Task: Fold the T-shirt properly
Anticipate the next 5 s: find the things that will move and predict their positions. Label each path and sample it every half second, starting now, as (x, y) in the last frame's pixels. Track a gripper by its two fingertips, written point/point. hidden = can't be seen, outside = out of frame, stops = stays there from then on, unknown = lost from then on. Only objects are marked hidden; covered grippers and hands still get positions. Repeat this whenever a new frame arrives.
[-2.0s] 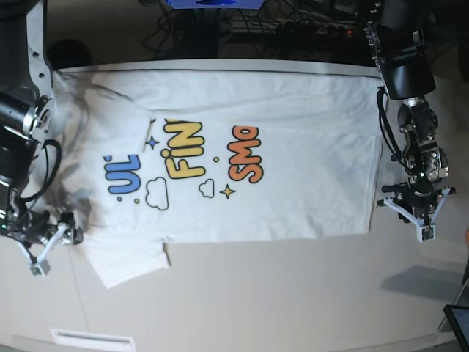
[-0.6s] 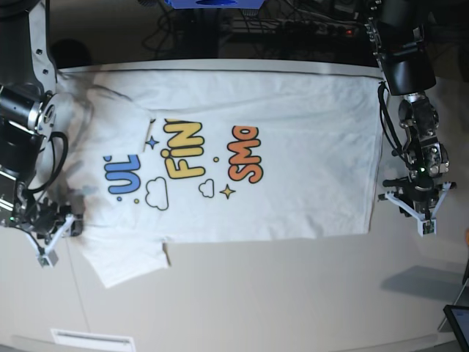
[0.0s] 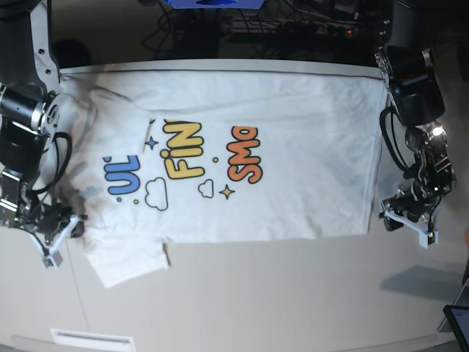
white printed T-shirt: (209, 161) (209, 161) (209, 161) (209, 161) (209, 161) (208, 163) (207, 163) (206, 162) (205, 156) (204, 147) (204, 141)
robot's left gripper: (402, 215)/(383, 221) (384, 230)/(367, 240) (361, 234)/(343, 241) (357, 231)/(353, 232) (356, 230)/(355, 230) (359, 237)/(358, 237) (359, 238)/(358, 238) (373, 226)/(372, 226) (372, 219)/(370, 219) (368, 204)/(367, 204) (384, 194)/(383, 194)
robot's right gripper: (80, 232)/(78, 232) (79, 233)/(78, 233) (78, 232)/(77, 232) (78, 232)/(77, 232) (79, 235)/(78, 235) (75, 243)/(74, 243) (74, 232)/(72, 233) (64, 238)/(63, 238) (58, 227)/(56, 227) (54, 210)/(52, 211) (59, 210)/(57, 211)

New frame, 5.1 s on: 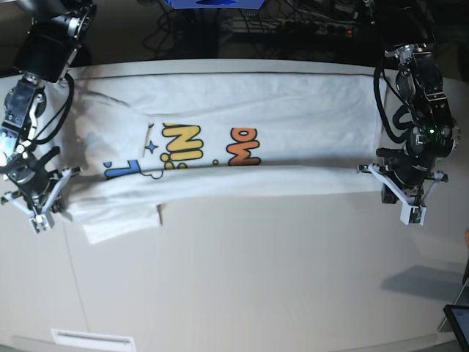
robot's left gripper: (383, 193)/(382, 193) (375, 169)/(374, 169) (355, 149)/(353, 149) (351, 148)/(350, 148) stops
robot's right gripper: (59, 209)/(57, 210) (59, 195)/(57, 195) (61, 188)/(60, 188) (49, 186)/(30, 190) (60, 204)/(40, 210) (69, 228)/(49, 237) (142, 210)/(123, 224) (168, 203)/(148, 212) (169, 204)/(145, 213) (161, 212)/(159, 213) (153, 221)/(151, 222)

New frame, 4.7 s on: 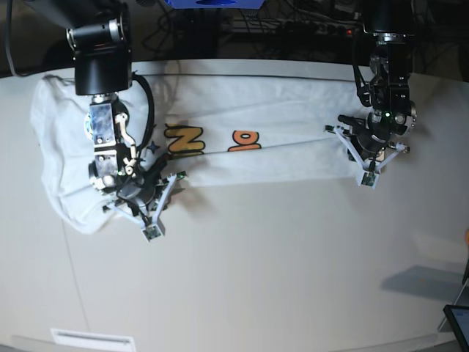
white printed T-shirt: (202, 136) (202, 136) (203, 134) (204, 133) (205, 132) (205, 130) (205, 127) (205, 126) (205, 124) (206, 123) (206, 121)
robot's right gripper: (161, 208)/(159, 209) (149, 215)/(147, 216) (123, 194)/(121, 194) (132, 162)/(130, 162) (118, 149)/(116, 149) (138, 133)/(136, 133) (139, 125)/(137, 124) (133, 128)/(131, 127) (128, 119)/(127, 119) (128, 117)/(126, 117) (130, 114)/(128, 114)

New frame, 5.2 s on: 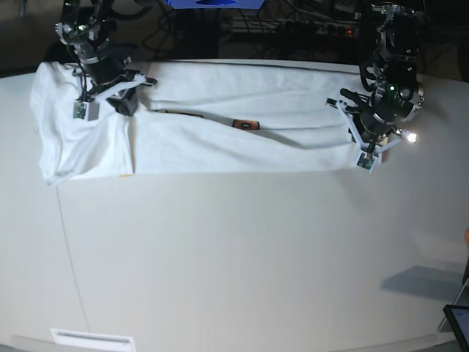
white printed T-shirt: (205, 120) (205, 120) (205, 120) (205, 119) (204, 117) (203, 115) (202, 113) (202, 115) (202, 118) (204, 122) (208, 133)
robot's left gripper: (354, 134)/(353, 134) (360, 128)/(359, 127) (359, 124)/(358, 123) (356, 124)/(349, 116) (352, 151)/(344, 143) (348, 156)/(340, 149) (333, 144)/(326, 137) (329, 148)/(322, 141) (328, 147)/(321, 140) (328, 144)/(321, 138) (338, 141)/(330, 136)
robot's right gripper: (130, 114)/(129, 113) (126, 112)/(124, 112) (126, 112)/(124, 112) (130, 111)/(128, 110) (128, 108)/(126, 107) (117, 101)/(115, 100) (121, 102)/(109, 95) (78, 119)/(64, 110) (74, 143)/(60, 135) (59, 130)/(58, 130) (61, 144)/(61, 144)

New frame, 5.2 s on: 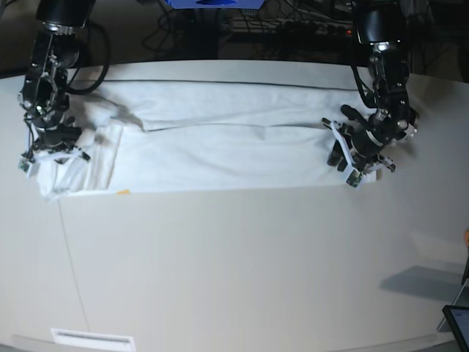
white printed T-shirt: (210, 137) (212, 146) (220, 142) stops
robot's left gripper: (337, 152)/(329, 147) (344, 164)/(337, 159) (361, 156)/(354, 150) (363, 155)/(356, 150) stops
robot's right gripper: (62, 157)/(62, 157) (58, 178)/(58, 178) (114, 182)/(101, 174) (137, 175)/(124, 168) (129, 172)/(116, 164) (140, 166)/(126, 159) (135, 162)/(133, 161) (134, 150)/(133, 149) (125, 143)/(123, 141) (111, 127)/(110, 126) (106, 119)/(105, 117)

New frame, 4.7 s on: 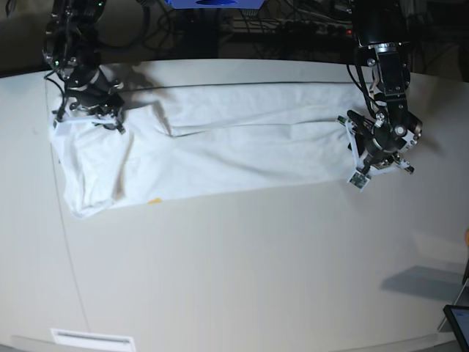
white printed T-shirt: (220, 141) (219, 139) (218, 139) (217, 134) (218, 134) (218, 134) (218, 134) (218, 140) (221, 155) (215, 168) (213, 164)
robot's left gripper: (365, 155)/(357, 149) (364, 153)/(356, 147) (364, 153)/(356, 147) (364, 153)/(356, 147) (363, 153)/(356, 147) (365, 153)/(357, 148) (379, 150)/(379, 150) (370, 122)/(370, 122) (371, 141)/(371, 141) (356, 167)/(356, 166) (363, 171)/(363, 171)
robot's right gripper: (114, 127)/(113, 126) (106, 119)/(106, 118) (102, 126)/(102, 126) (87, 116)/(87, 115) (93, 117)/(91, 112) (77, 151)/(74, 147) (104, 167)/(103, 167) (89, 157)/(89, 157) (81, 164)/(81, 164) (77, 174)/(77, 174) (76, 170)/(76, 170)

